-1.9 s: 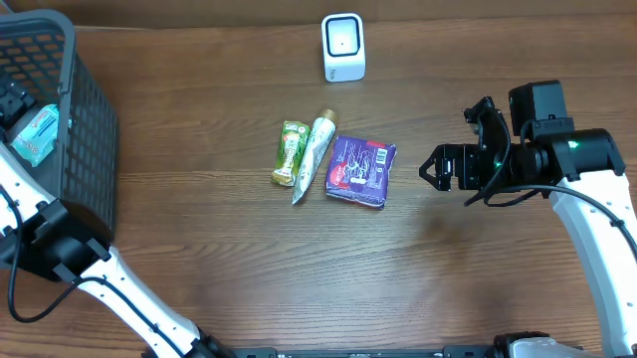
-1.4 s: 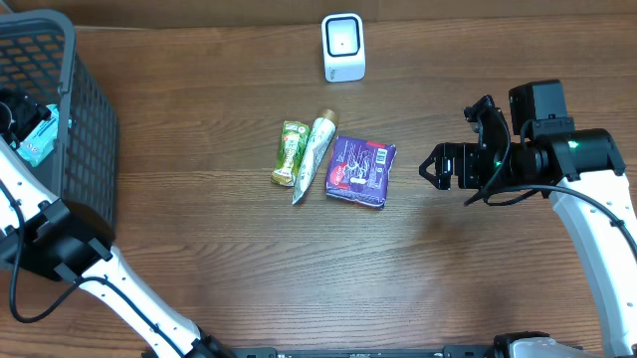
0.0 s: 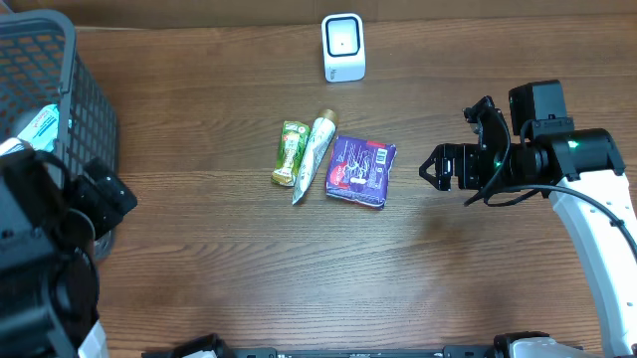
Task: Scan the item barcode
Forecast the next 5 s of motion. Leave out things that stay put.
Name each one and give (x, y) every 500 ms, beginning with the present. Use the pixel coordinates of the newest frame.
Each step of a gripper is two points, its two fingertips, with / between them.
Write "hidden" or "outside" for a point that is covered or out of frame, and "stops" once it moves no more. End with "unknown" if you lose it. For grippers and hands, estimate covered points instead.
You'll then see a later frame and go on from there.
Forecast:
teal wipes packet: (37, 134) (37, 134) (37, 134) (38, 135) (42, 133) (46, 133) (47, 135) hidden (57, 153) stops
robot's left gripper: (39, 225)/(99, 176) outside/(32, 35) outside/(0, 74) outside/(42, 115) (15, 134)/(63, 122) (27, 138)/(73, 131) (32, 136)/(68, 130) (48, 137)/(48, 137) outside outside (15, 120)/(64, 106)

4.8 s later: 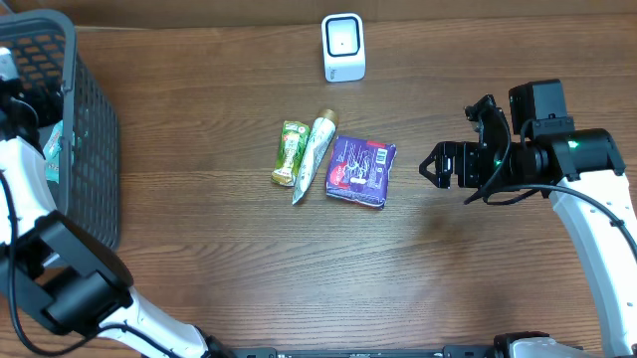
teal wipes packet: (57, 153) (57, 153) (55, 150) (51, 143) hidden (210, 96) (260, 160) stops
robot's left gripper: (3, 104)/(54, 88) (27, 141)/(74, 129) (51, 153)/(82, 144) (54, 144)/(55, 144) outside (224, 109)/(226, 109) (245, 159)/(282, 156) (220, 169)/(260, 159) (152, 213)/(203, 190) (143, 207)/(196, 194) (93, 227)/(148, 200)

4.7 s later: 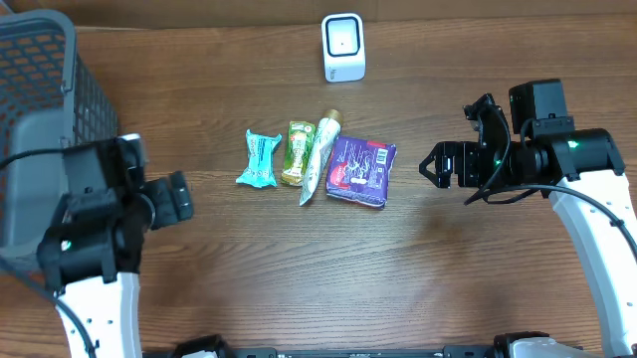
robot's left gripper: (119, 208)/(175, 191) (81, 235)/(135, 204) (64, 235)/(120, 202) (62, 238)/(117, 202) (55, 241)/(109, 202) (128, 178)/(181, 157) (164, 167)/(214, 156) (170, 161)/(219, 152) stops
robot's right gripper: (423, 177)/(467, 174) (423, 177)/(467, 174) (423, 178)/(467, 173) (422, 179)/(467, 174) (422, 179)/(466, 174) (417, 169)/(459, 166) (402, 166)/(437, 175) (388, 174)/(414, 180) (333, 176)/(348, 178) (313, 176)/(320, 178) (323, 182)/(330, 184)

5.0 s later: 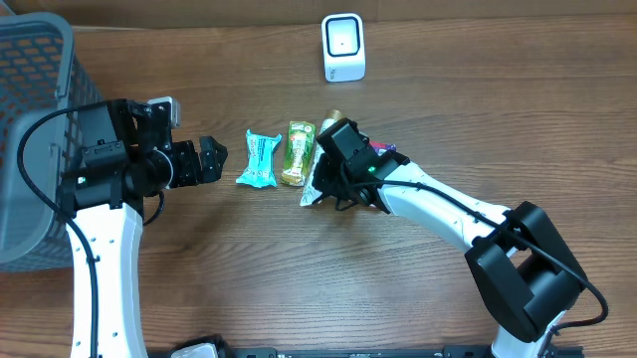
white tube with gold cap: (322, 159) (332, 165) stops
purple package: (360, 171) (394, 167) (418, 158) (425, 153) (425, 153) (410, 152) (406, 157) (409, 124) (387, 105) (389, 56) (392, 6)
robot's right gripper: (323, 182)/(330, 184) (354, 200)/(363, 203) (443, 190)/(452, 193) (465, 142)/(493, 152) (443, 160)/(467, 166) (424, 160)/(435, 168) (423, 172)/(424, 173) (429, 135)/(430, 135) (411, 132)/(413, 131) (435, 80)/(437, 79) (403, 12)/(404, 11)

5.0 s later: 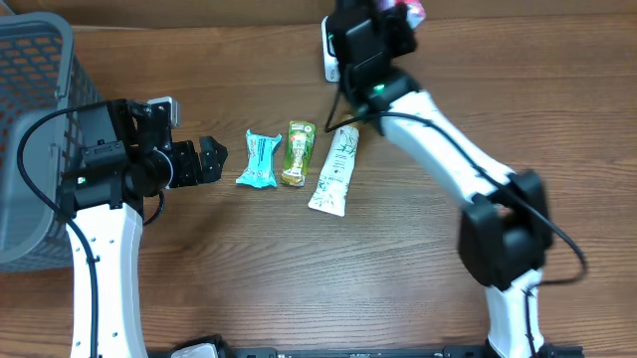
purple package: (392, 6) (374, 16) (352, 30) (356, 17) (356, 19) (355, 21) (348, 36) (490, 85) (520, 158) (525, 166) (527, 168)
robot's right gripper: (403, 12)/(404, 11) (381, 23)/(382, 22) (362, 33)/(363, 32) (369, 20)/(369, 19) (376, 15)/(377, 14) (363, 30)/(364, 29) (392, 56)/(393, 55) (503, 108)/(504, 108) (530, 180)/(530, 181) (531, 168)/(549, 197) (461, 128)/(491, 145)

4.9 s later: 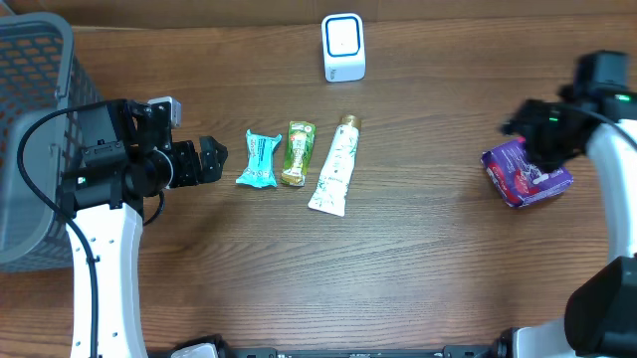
white tube with gold cap: (336, 167) (336, 167) (336, 167) (336, 167) (356, 171) (360, 172) (359, 175) stops
robot's right gripper: (496, 135)/(524, 156) (348, 152)/(383, 151) (329, 150)/(357, 147) (332, 159)/(354, 156) (355, 169)/(370, 166) (369, 170)/(370, 170) (322, 159)/(323, 159) (355, 175)/(373, 182) (376, 151)/(408, 151) (352, 186)/(390, 182) (360, 191)/(362, 191)

